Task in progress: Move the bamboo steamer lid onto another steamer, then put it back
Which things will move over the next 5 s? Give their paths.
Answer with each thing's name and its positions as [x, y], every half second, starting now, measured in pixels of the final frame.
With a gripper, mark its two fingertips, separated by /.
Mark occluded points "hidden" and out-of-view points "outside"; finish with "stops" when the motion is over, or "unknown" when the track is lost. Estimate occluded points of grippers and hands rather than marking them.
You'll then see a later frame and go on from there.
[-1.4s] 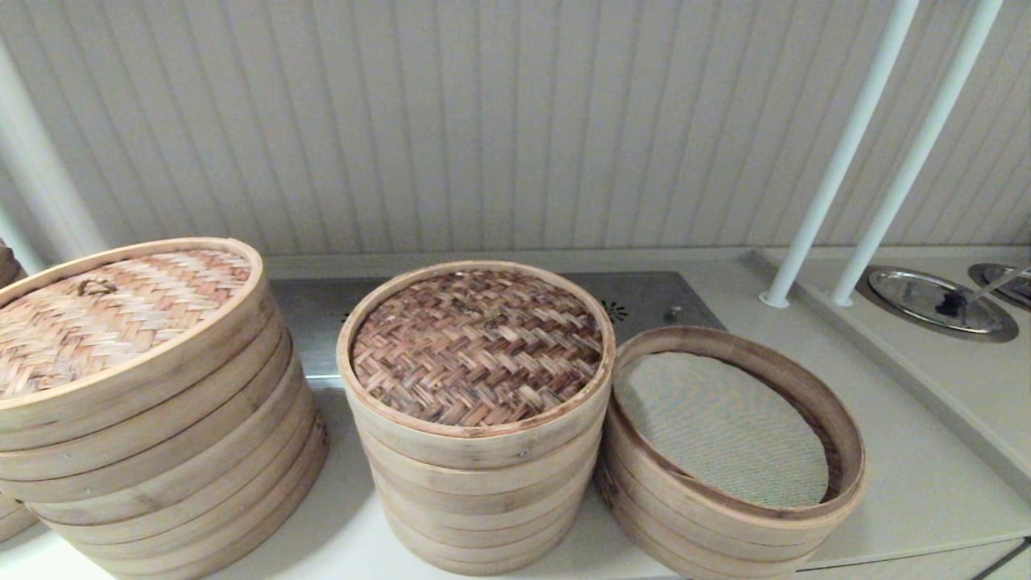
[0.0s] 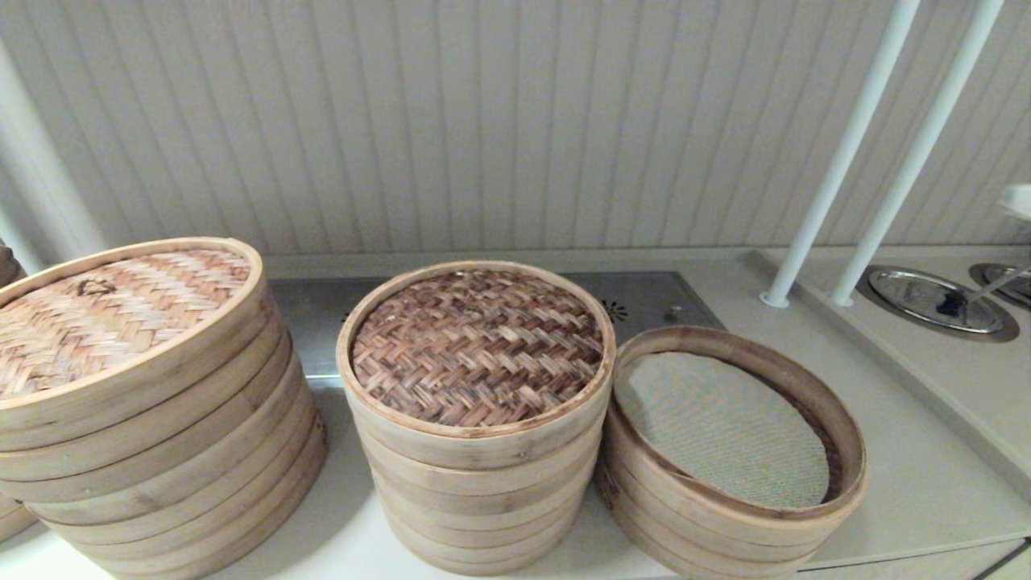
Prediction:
dark woven bamboo steamer lid: [477, 364] [477, 364] [477, 364] [477, 364] [477, 364] [477, 364] [481, 358] [491, 344] [541, 324] [649, 296] [719, 294]
robot's right gripper: [982, 219]/[986, 218] [650, 245]/[653, 244] [520, 285]/[548, 275] [466, 310]/[525, 286] [467, 317]/[524, 293] [491, 312]/[494, 310] [488, 305]/[491, 304] [495, 289]/[498, 288] [517, 265]/[520, 264] [629, 221]/[631, 220] [753, 241]/[756, 241]

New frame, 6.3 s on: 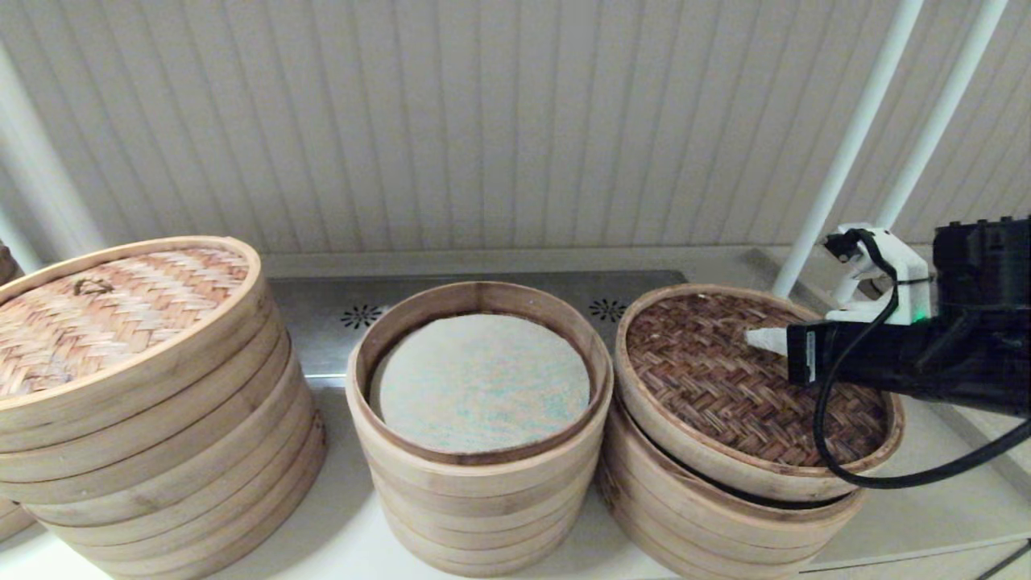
dark woven bamboo steamer lid: [756, 393] [752, 400] [754, 408] [752, 413] stops
robot's right gripper: [754, 341]/[757, 340] [751, 346]/[753, 345] [750, 360]/[752, 359] [746, 364]/[749, 363] [750, 364]/[752, 363] [749, 368]/[752, 367] [737, 363]/[781, 353] [816, 340]/[863, 332] [1003, 396]/[1007, 395] outside outside

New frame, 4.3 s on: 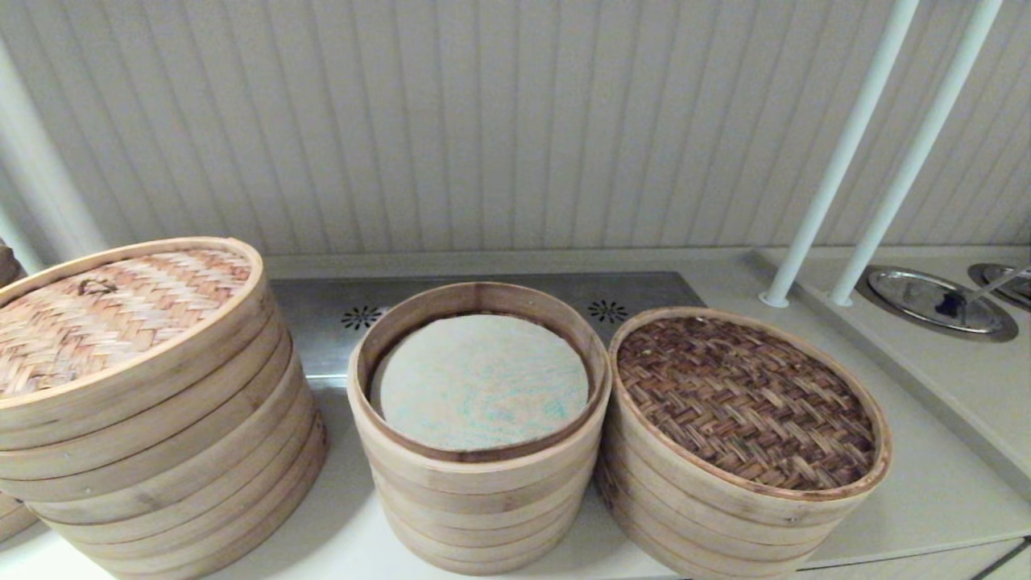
robot's right gripper: outside outside outside outside outside outside outside outside outside [859, 351]/[899, 350] [766, 354]/[832, 350]

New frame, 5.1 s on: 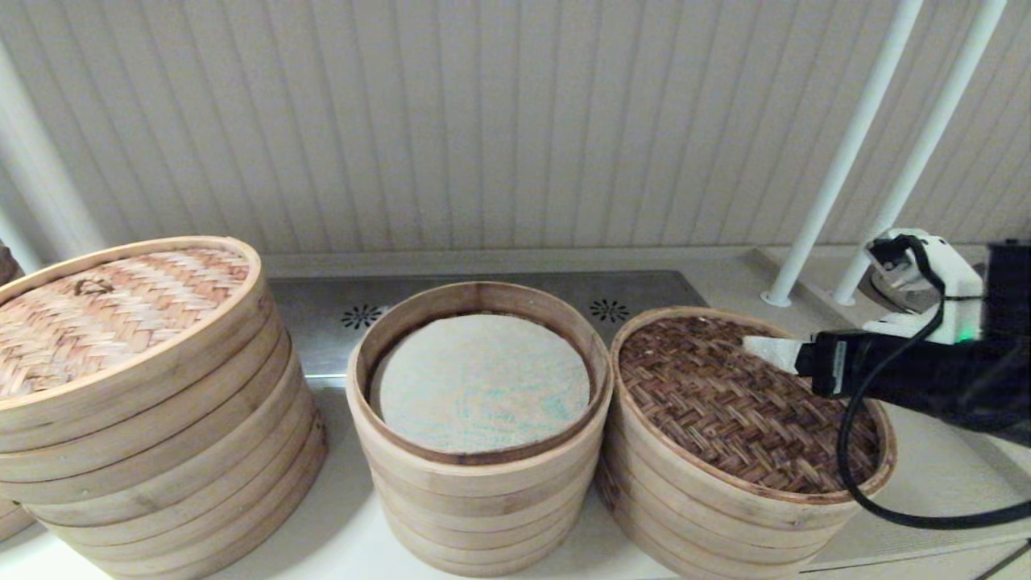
dark woven bamboo steamer lid: [749, 417] [749, 417] [749, 417] [749, 417] [750, 417] [754, 412] [777, 387] [800, 362] [811, 336] [742, 304] [652, 295]
robot's right gripper: [748, 349]/[818, 343] [713, 366]/[789, 356] [710, 374]/[789, 362] [724, 370]/[765, 363] [737, 377]/[740, 376] [741, 360]/[744, 359] [755, 343]/[758, 343] [783, 319]/[787, 318] [808, 267]/[812, 266] [760, 219]/[764, 219] [630, 220]/[634, 220]

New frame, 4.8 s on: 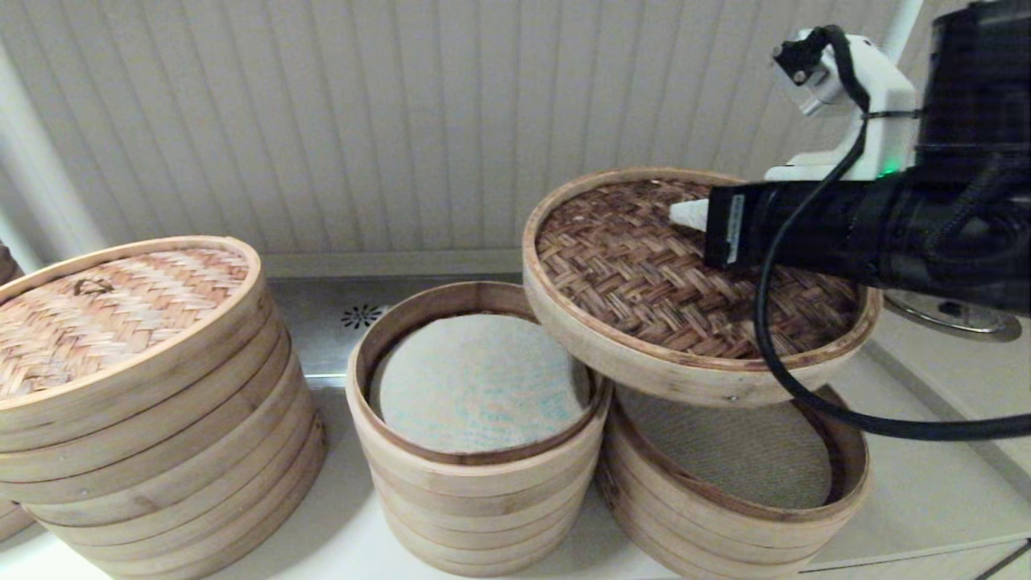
dark woven bamboo steamer lid: [701, 285] [579, 309] [520, 318] [492, 332] [478, 353] [476, 363] [474, 367] [472, 359] [472, 363] stops
robot's right gripper: [682, 218]/[686, 218] [571, 245]/[575, 244] [517, 256]/[521, 255] [491, 273]/[495, 272] [482, 294]/[486, 293] [480, 303]/[483, 302] [475, 309]/[478, 308] [475, 299]/[478, 298] [474, 302]/[478, 301] [474, 313]/[485, 309] [463, 281]/[523, 265]

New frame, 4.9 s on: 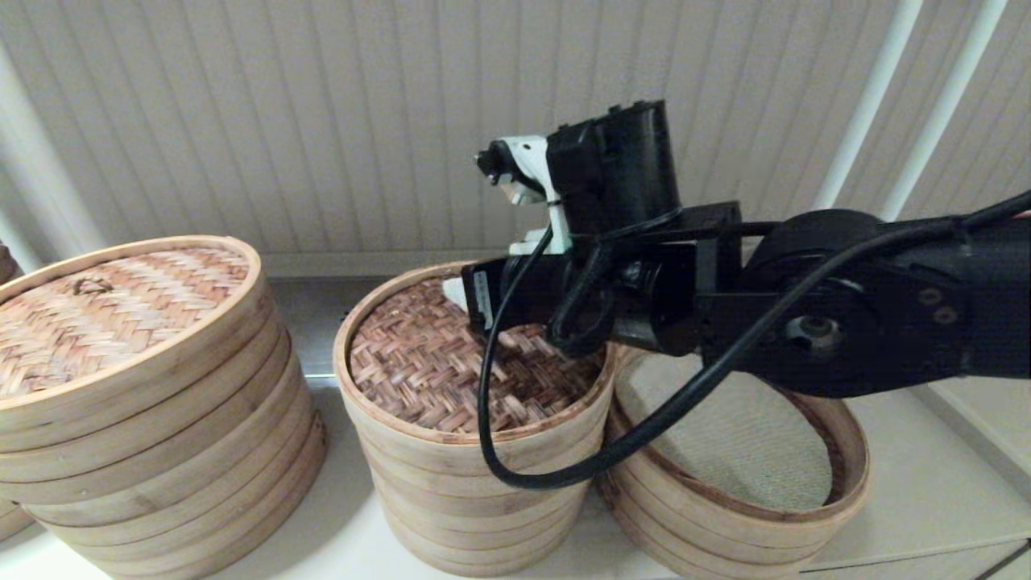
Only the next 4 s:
robot's right gripper: [459, 290]/[515, 274] [552, 238]/[617, 226] [770, 240]/[774, 240] [970, 343]/[976, 342] outside outside outside outside outside

